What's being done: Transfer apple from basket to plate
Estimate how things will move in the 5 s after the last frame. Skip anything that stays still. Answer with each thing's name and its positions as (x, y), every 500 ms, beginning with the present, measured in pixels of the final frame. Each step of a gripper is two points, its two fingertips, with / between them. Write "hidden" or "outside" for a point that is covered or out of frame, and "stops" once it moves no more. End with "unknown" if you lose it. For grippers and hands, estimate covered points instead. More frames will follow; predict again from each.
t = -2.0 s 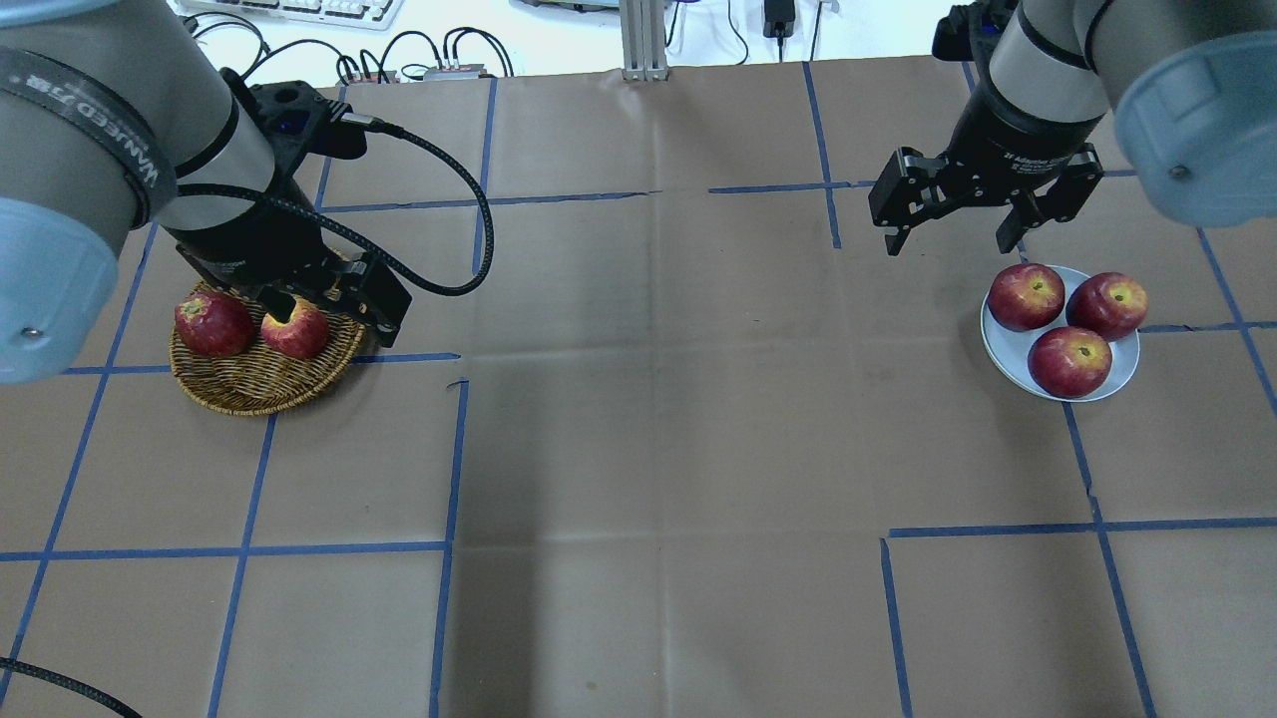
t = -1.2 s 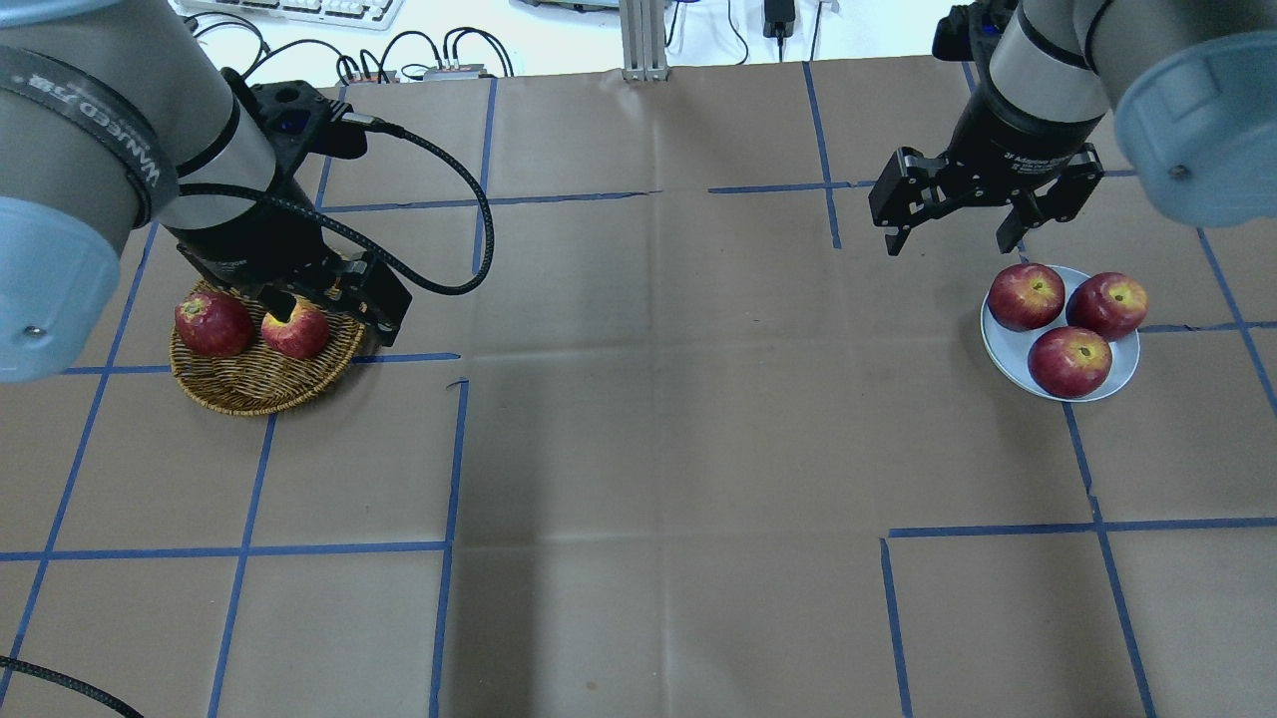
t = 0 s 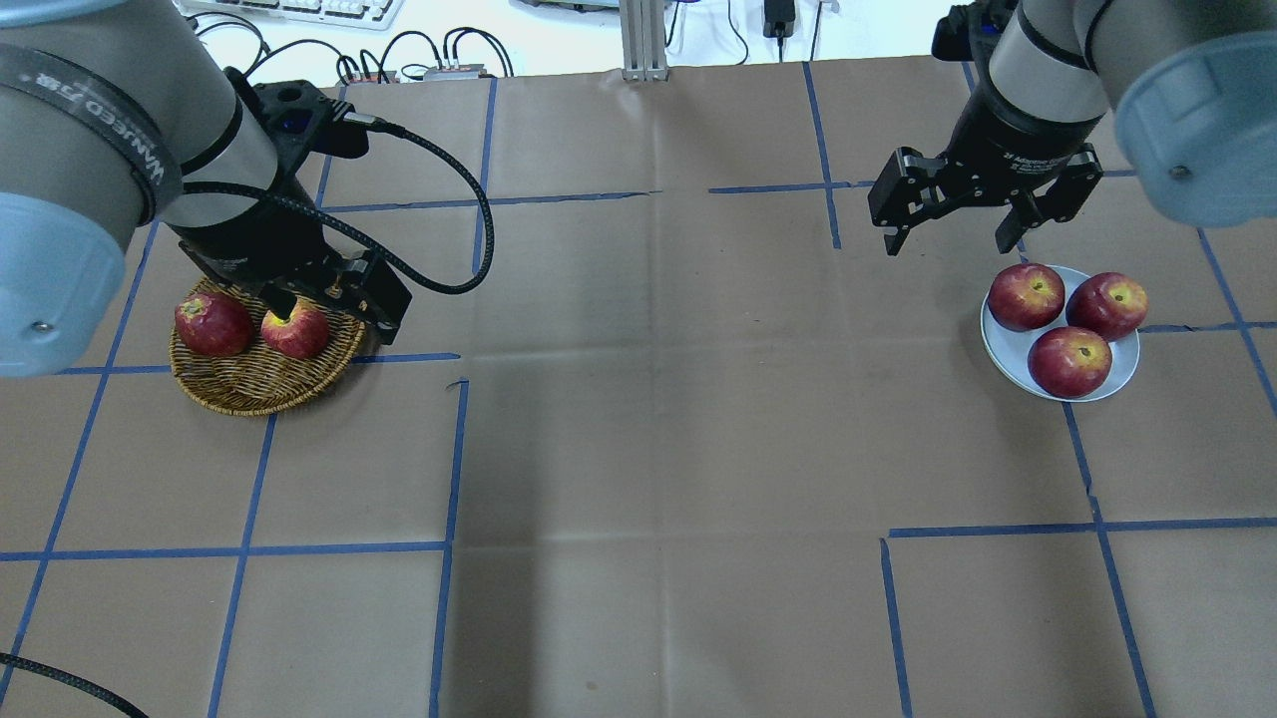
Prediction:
red-yellow apple: (295, 327) (295, 327) (295, 327) (295, 327) (295, 327) (295, 327) (295, 327) (295, 327) (294, 324) (325, 300) (420, 274)
robot's left gripper: (297, 312)/(391, 334) (294, 311)/(387, 334) (277, 318)/(360, 348) (238, 327)/(310, 357) (236, 323)/(301, 351) (261, 317)/(320, 343) (267, 311)/(325, 337) (274, 326)/(329, 351) (280, 336)/(322, 353) (308, 313)/(339, 324) (412, 283)/(448, 290)

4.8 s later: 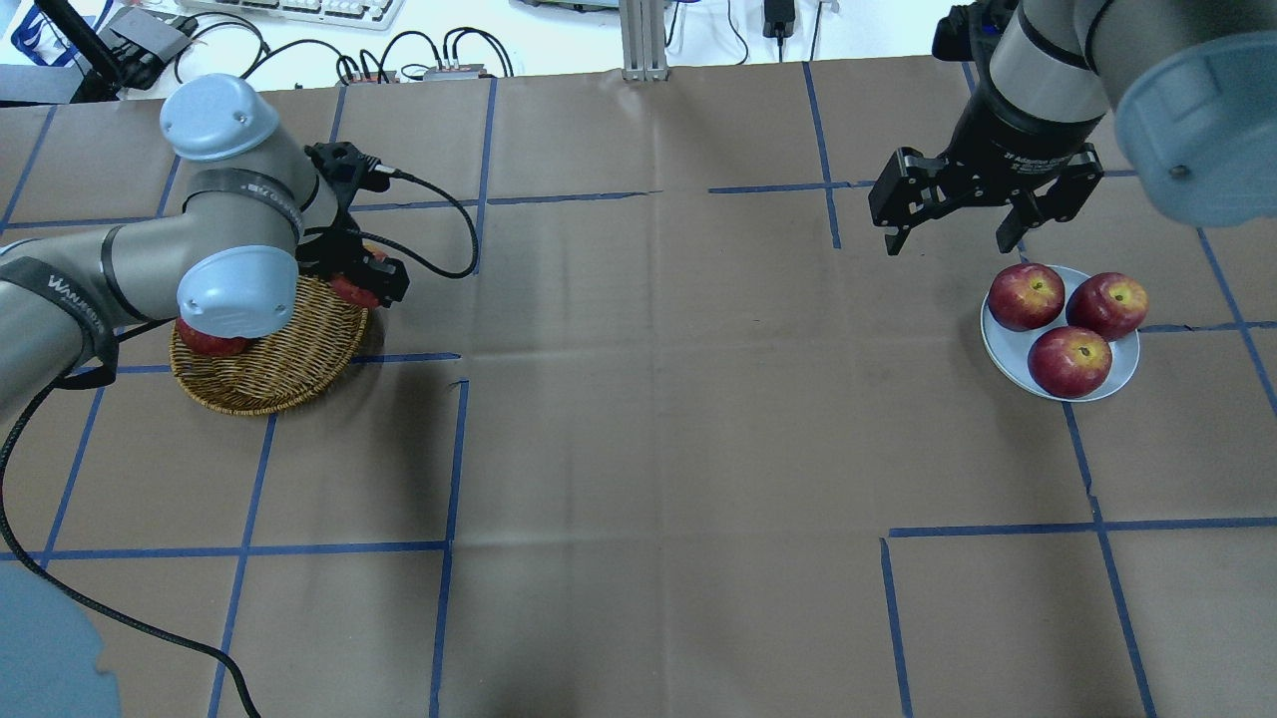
red-yellow apple: (359, 277) (503, 275) (583, 301) (657, 325) stops
robot's left gripper: (361, 291)/(395, 299) (506, 290)/(543, 293) (613, 321)/(649, 325) (640, 338)/(675, 342) (647, 341)/(684, 346) (627, 321)/(697, 329) (523, 278)/(606, 288) (349, 310)/(456, 319) (258, 350)/(381, 357) (221, 354)/(345, 352) (190, 359)/(314, 349)
robot's right gripper: (895, 245)/(997, 244) (896, 245)/(998, 244) (895, 245)/(998, 244) (896, 245)/(998, 244) (896, 246)/(999, 244) (897, 245)/(999, 244) (897, 239)/(999, 237) (850, 207)/(949, 205) (700, 214)/(788, 216) (633, 267)/(711, 270) (635, 312)/(707, 314)

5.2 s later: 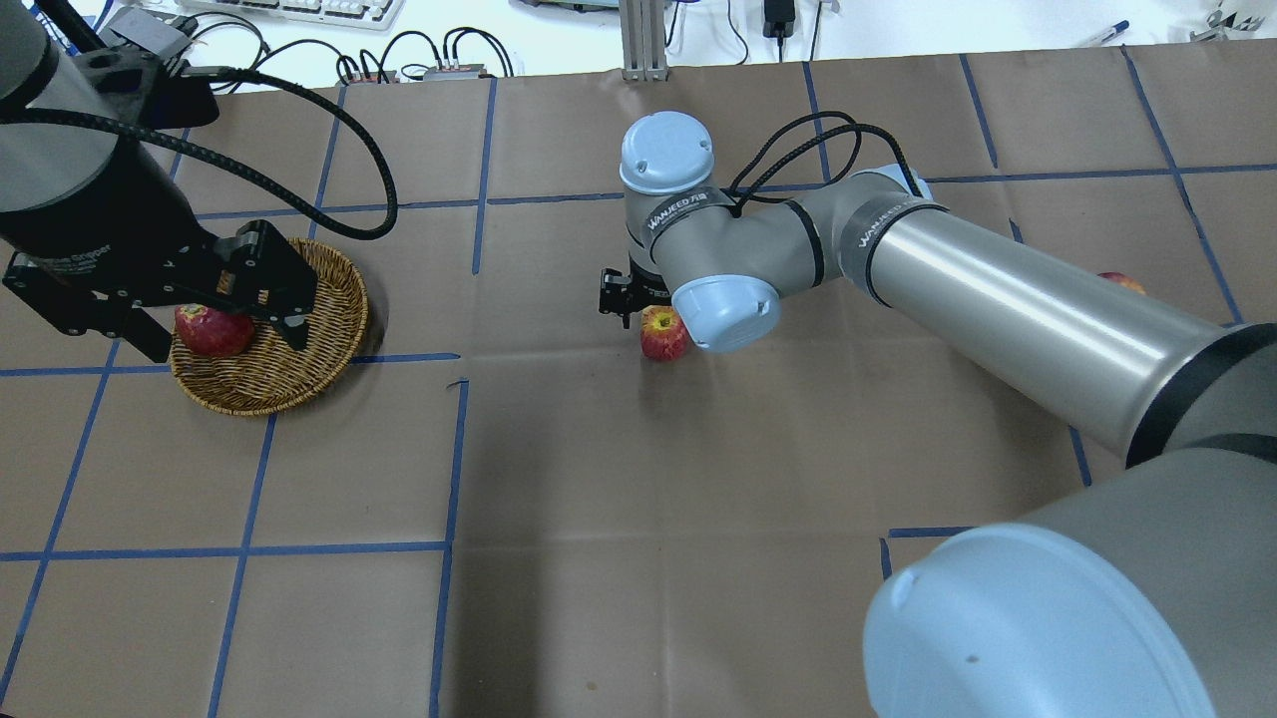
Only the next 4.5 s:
red-yellow apple: (664, 329) (665, 327) (707, 302) (863, 255) (1069, 257) (1106, 279) (1097, 294) stops
robot's left gripper: (178, 352)/(302, 340) (177, 336)/(300, 324) (204, 339)/(320, 327) (210, 344)/(325, 336) (227, 346)/(338, 340) (248, 332)/(355, 325) stops
robot's right gripper: (635, 318)/(703, 321) (643, 322)/(696, 325) (669, 297)/(710, 299) (845, 250)/(891, 250) (1050, 251)/(1097, 247) (1081, 278)/(1126, 273) (1070, 288)/(1115, 283) (1068, 276)/(1147, 268) (1068, 225)/(1158, 218) (934, 222)/(1034, 215)

